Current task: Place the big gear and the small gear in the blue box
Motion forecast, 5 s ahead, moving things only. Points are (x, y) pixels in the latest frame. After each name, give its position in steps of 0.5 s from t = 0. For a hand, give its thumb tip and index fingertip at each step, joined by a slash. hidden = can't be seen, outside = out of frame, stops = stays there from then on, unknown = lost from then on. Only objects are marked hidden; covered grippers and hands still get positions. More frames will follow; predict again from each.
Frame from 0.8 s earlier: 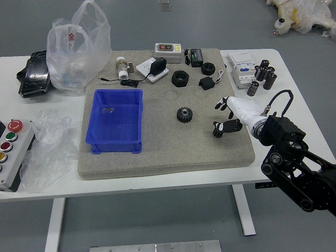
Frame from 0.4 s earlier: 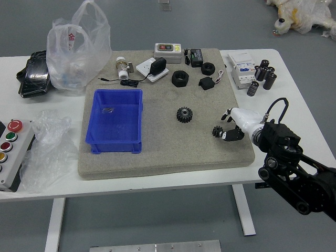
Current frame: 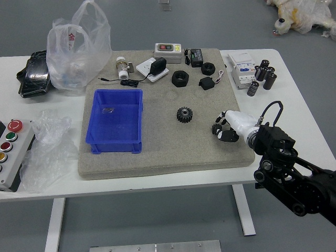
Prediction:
small black gear: (217, 130) (217, 131) (217, 131) (217, 132) (210, 124) (175, 110) (125, 108) (116, 121) (126, 129) (128, 135) (128, 137)
white and black robot hand: (217, 132)/(216, 121) (212, 132)/(213, 118) (210, 134)/(213, 119) (213, 137)/(215, 125) (208, 129)/(207, 120) (174, 114)/(171, 104) (125, 114)/(120, 102) (117, 128)/(111, 116) (125, 133)/(117, 119) (144, 112)/(140, 94) (168, 117)/(171, 93)

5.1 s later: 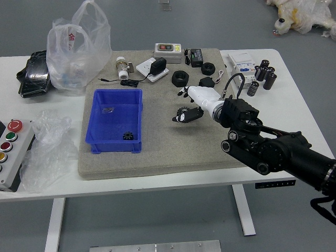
big black gear: (184, 114) (185, 113) (184, 115) (184, 115) (182, 110) (150, 101) (125, 114) (127, 126) (126, 119) stops
white and black robot hand: (173, 119)/(178, 94) (171, 125)/(178, 100) (180, 118)/(182, 94) (179, 123)/(180, 103) (178, 117)/(178, 100) (149, 111)/(144, 91) (126, 125)/(117, 105) (127, 130)/(115, 105) (132, 120)/(121, 86) (169, 90)/(165, 61) (241, 79)/(235, 58)

